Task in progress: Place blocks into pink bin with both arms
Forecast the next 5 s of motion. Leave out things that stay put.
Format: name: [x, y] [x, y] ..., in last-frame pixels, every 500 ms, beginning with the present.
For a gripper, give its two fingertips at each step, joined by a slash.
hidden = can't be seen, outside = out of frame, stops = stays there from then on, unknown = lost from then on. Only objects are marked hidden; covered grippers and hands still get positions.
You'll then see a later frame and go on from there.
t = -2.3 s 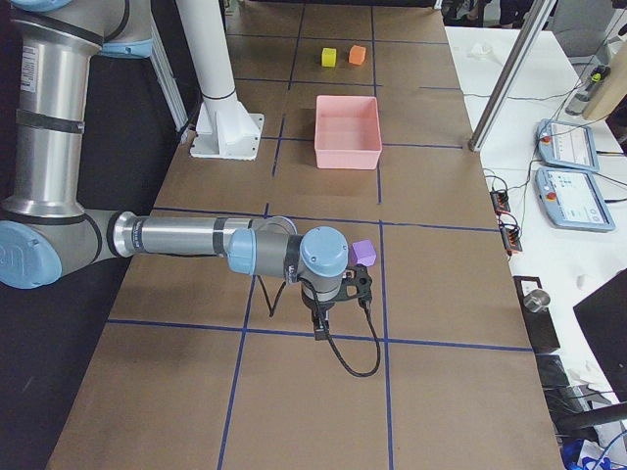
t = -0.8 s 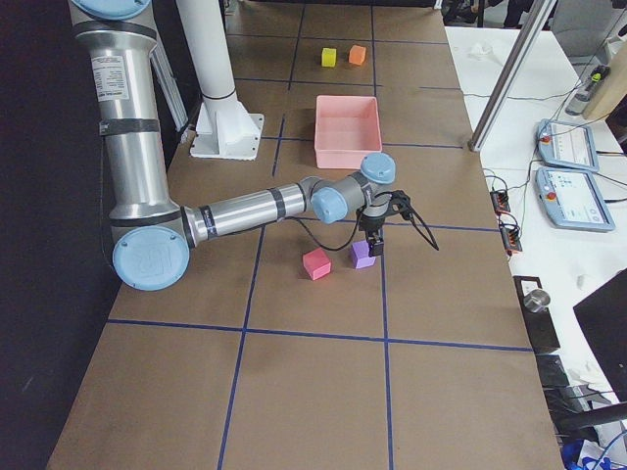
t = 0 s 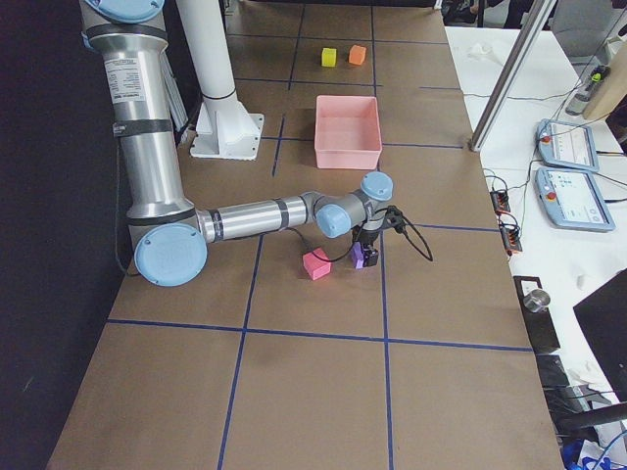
purple block: [363, 254] [364, 255] [367, 211] [371, 167] [356, 124] [338, 127] [334, 125] [334, 121] stops
robot's left gripper: outside outside outside outside outside outside [362, 13]/[356, 21] [363, 39]/[358, 46] [363, 52]/[357, 60] [363, 57]/[359, 62] [374, 59]/[372, 63]
robot's right gripper: [355, 243]/[365, 265] [356, 249]/[364, 265] [364, 226]/[370, 241] [371, 167]/[372, 181] [354, 121]/[351, 132] [336, 107]/[332, 119] [340, 107]/[336, 123] [345, 114]/[343, 131] [344, 117]/[343, 134] [344, 118]/[343, 135] [346, 122]/[347, 140]

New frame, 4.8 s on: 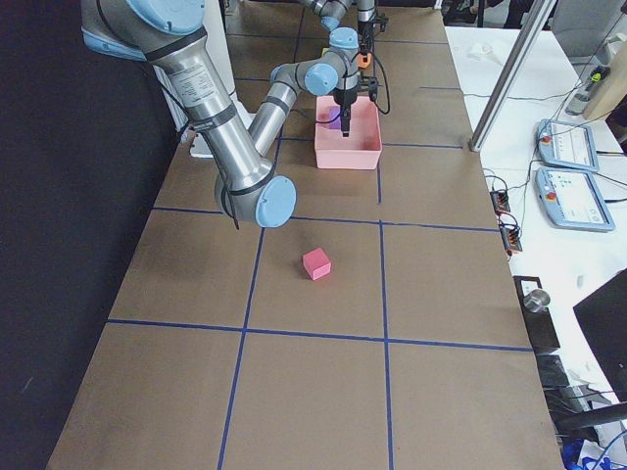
red block: [316, 263] [316, 263] [316, 263] [316, 263] [316, 263] [318, 260] [321, 252] [324, 244] [328, 219] [332, 169] [337, 120]
orange block: [362, 59] [363, 67] [363, 75] [358, 98] [351, 127] [346, 146] stops
robot's left gripper: [368, 58]/[365, 63] [381, 58]/[381, 62] [375, 65]/[377, 70] [359, 92]/[362, 99] [355, 92]/[360, 103] [355, 92]/[360, 102] [355, 92]/[360, 102] [354, 90]/[358, 101] [352, 76]/[349, 88] [354, 55]/[347, 66] [351, 37]/[343, 48]
robot's right gripper: [346, 119]/[346, 136] [345, 130]/[348, 148] [339, 152]/[346, 171] [328, 181]/[339, 202] [321, 215]/[332, 237] [316, 241]/[329, 262] [308, 256]/[320, 274] [311, 251]/[319, 266] [328, 212]/[333, 227] [340, 149]/[341, 162] [337, 108]/[334, 121]

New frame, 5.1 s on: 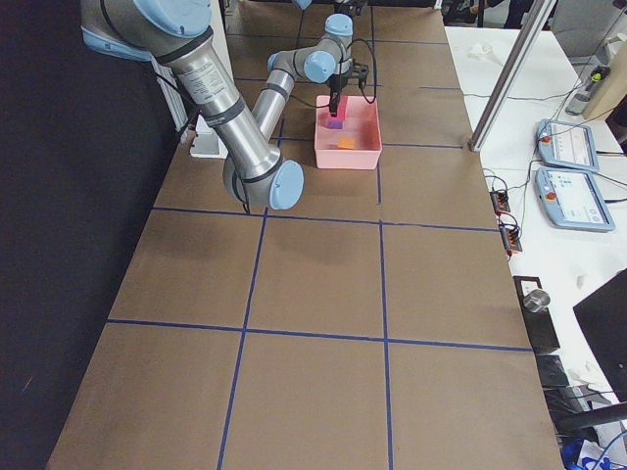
red block: [338, 108] [334, 128] [332, 135] [332, 135] [332, 135] [332, 135] [332, 135] hidden hidden hidden hidden
robot's left gripper: [348, 36]/[341, 46] [341, 37]/[338, 46] [337, 47]/[335, 55] [329, 54]/[327, 62] [328, 58]/[326, 63] [333, 58]/[332, 63] [344, 58]/[343, 64] [348, 75]/[348, 82] [354, 95]/[354, 105] [361, 73]/[358, 84] [368, 37]/[361, 47]
robot's right gripper: [336, 105]/[334, 116] [334, 99]/[331, 114] [334, 102]/[331, 118] [334, 107]/[330, 122] [333, 108]/[330, 124] [343, 114]/[343, 131] [343, 135]/[348, 153] [346, 163]/[356, 184] [345, 185]/[357, 207] [338, 208]/[352, 232] [325, 242]/[337, 271]

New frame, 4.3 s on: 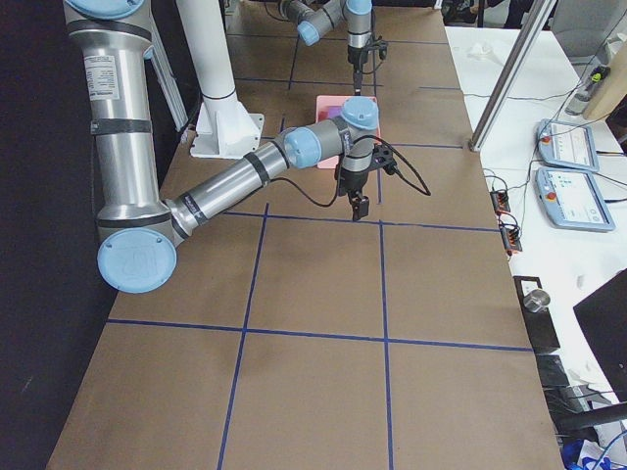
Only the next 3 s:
robot's left gripper: [359, 85]/[358, 97] [364, 53]/[359, 63] [368, 14]/[361, 24] outside/[346, 0] outside stops
robot's right gripper: [342, 196]/[356, 219] [330, 227]/[344, 253] [316, 267]/[324, 299] [309, 279]/[313, 313] stops

